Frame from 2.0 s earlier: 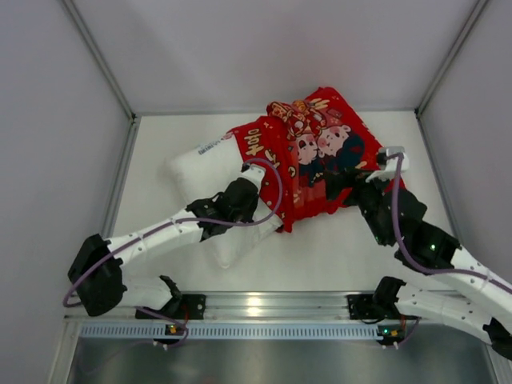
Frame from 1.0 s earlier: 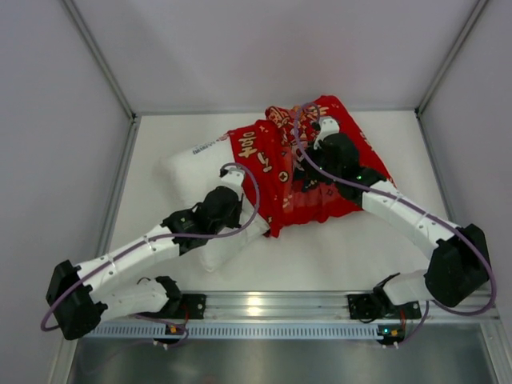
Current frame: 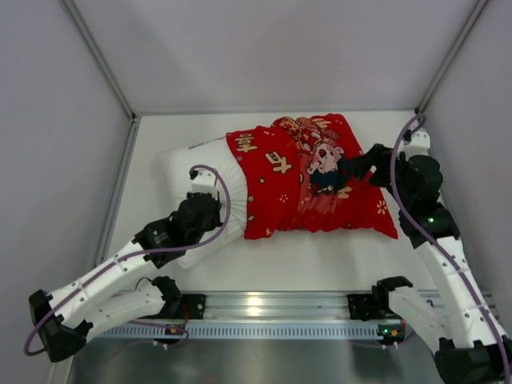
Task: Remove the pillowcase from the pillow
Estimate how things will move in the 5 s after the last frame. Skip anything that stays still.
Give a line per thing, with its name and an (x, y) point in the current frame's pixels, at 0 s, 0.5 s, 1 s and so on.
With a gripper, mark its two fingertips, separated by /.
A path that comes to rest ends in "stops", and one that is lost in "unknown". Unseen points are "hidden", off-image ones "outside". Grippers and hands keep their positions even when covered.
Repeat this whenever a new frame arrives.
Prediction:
white pillow: (249, 186) (246, 184) (243, 183) (239, 182) (240, 184) (242, 187) (238, 191) (241, 200) (298, 242) (305, 247) (304, 247)
red patterned pillowcase: (311, 176) (305, 173) (305, 171) (303, 166) (303, 167) (308, 170) (310, 176) (320, 180) (359, 194) (363, 196) (359, 194)
robot's left gripper: (218, 204)/(218, 204) (218, 192)/(218, 192) (217, 192)/(217, 192) (214, 178)/(214, 178) (211, 174)/(211, 174) (203, 172)/(203, 172) (172, 163)/(172, 163) (149, 157)/(149, 157) (28, 172)/(28, 172) (194, 163)/(222, 174) (216, 183)/(243, 187)
robot's right gripper: (352, 158)/(372, 161) (315, 209)/(326, 206) (310, 208)/(319, 206) (347, 184)/(348, 184) (371, 179)/(371, 179) (385, 181)/(385, 182) (395, 177)/(395, 177) (400, 173)/(400, 173) (436, 183)/(436, 183) (412, 164)/(435, 183) (396, 185)/(418, 200)

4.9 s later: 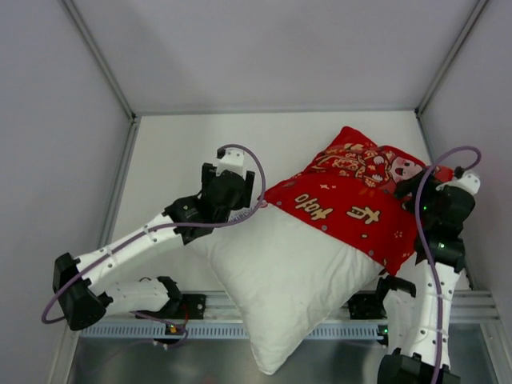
white pillow: (305, 247) (295, 242) (308, 227) (310, 224) (310, 224) (304, 216) (282, 196) (308, 164) (313, 159) stops
red patterned pillowcase: (362, 196) (330, 177) (277, 160) (308, 150) (312, 150) (298, 147) (233, 145) (239, 145) (245, 149) stops
robot's left gripper: (218, 182)/(244, 187) (222, 209)/(245, 211) (244, 217)/(266, 224) (244, 179)/(270, 186) (232, 189)/(258, 195) (230, 217)/(254, 221) (229, 219)/(252, 222) (284, 192)/(308, 199) (251, 169)/(278, 177) (207, 187)/(233, 188) (232, 185)/(232, 185)
robot's right gripper: (399, 182)/(421, 197) (352, 164)/(375, 174) (249, 127)/(272, 127) (315, 138)/(345, 139) (343, 201)/(369, 208) (318, 201)/(341, 206) (273, 162)/(299, 161) (306, 156)/(335, 156) (324, 191)/(351, 193) (324, 208)/(350, 211) (328, 208)/(355, 211)

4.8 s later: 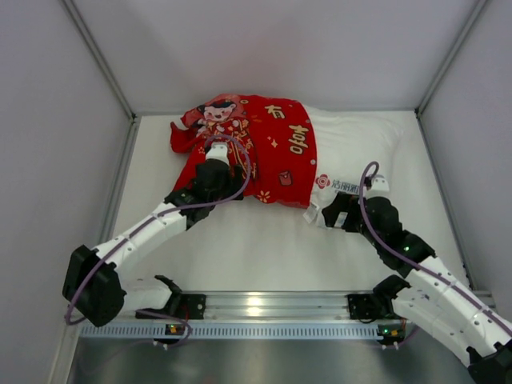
white pillow: (314, 158) (314, 158) (312, 158) (310, 158) (319, 158) (329, 163) (330, 165) (329, 165) (323, 166) (313, 167) (314, 169)
red patterned pillowcase: (246, 150) (246, 150) (244, 149) (241, 148) (242, 151) (235, 160) (234, 166) (234, 167) (234, 164) (228, 159) (216, 164)
robot's left gripper: (217, 186)/(240, 187) (228, 183)/(228, 183) (226, 181)/(226, 181) (224, 181)/(224, 181) (181, 171)/(181, 171) (134, 178)/(137, 176) (161, 166)/(182, 157) (201, 194)/(223, 200) (212, 198)/(212, 198) (166, 159)/(166, 159) (161, 176)/(161, 176)
robot's right gripper: (324, 209)/(350, 211) (345, 202)/(373, 209) (362, 195)/(387, 209) (350, 199)/(351, 199) (386, 186)/(386, 186) (404, 196)/(404, 197) (403, 196)/(403, 196) (401, 196)/(402, 196) (401, 197)/(401, 197) (391, 195)/(392, 196) (400, 195)/(401, 196)

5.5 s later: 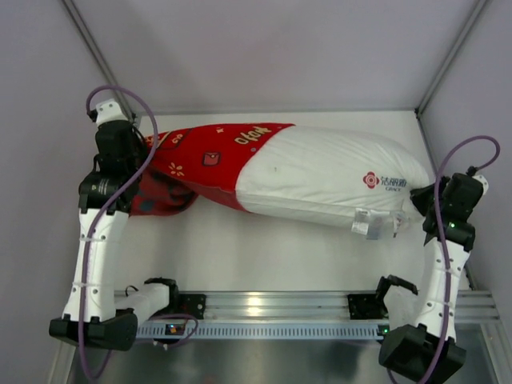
white pillow: (315, 174) (319, 178) (327, 181) (336, 199) (338, 202) (342, 205) (346, 207) (346, 208) (348, 211) stops
red patterned pillowcase: (200, 166) (188, 168) (190, 171) (178, 175) (184, 182) (186, 186) (188, 189) (188, 189) (188, 189) (183, 189) (181, 190)
robot's left gripper: (135, 150)/(135, 150) (123, 150)/(123, 150) (131, 154)/(131, 154) (122, 148)/(122, 148) (122, 151)/(136, 137) (195, 157)/(213, 153) (220, 166)/(240, 167) (234, 150)/(253, 156) (250, 164)/(250, 164) (175, 151)/(175, 151) (158, 146)/(186, 141)
robot's right gripper: (416, 192)/(417, 192) (424, 196)/(424, 197) (433, 195)/(433, 196) (447, 193)/(448, 193) (452, 168)/(464, 195) (350, 148)/(376, 153) (264, 208)/(289, 191) (265, 222)/(290, 209) (272, 223)/(296, 216) (287, 230)/(308, 225) (287, 230)/(309, 226)

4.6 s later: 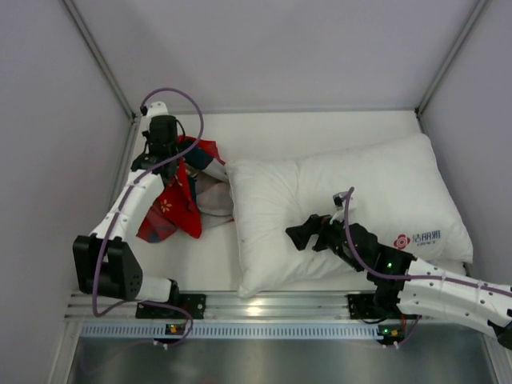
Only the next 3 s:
robot's left gripper: (164, 146)/(164, 146) (158, 143)/(188, 138) (176, 165)/(206, 162) (177, 176)/(206, 176) (171, 177)/(202, 176) (166, 177)/(197, 175) (166, 178)/(197, 175)
robot's right gripper: (287, 230)/(309, 226) (288, 231)/(310, 226) (309, 188)/(341, 186) (349, 173)/(382, 176) (365, 174)/(397, 184) (363, 175)/(395, 184) (345, 182)/(380, 186)

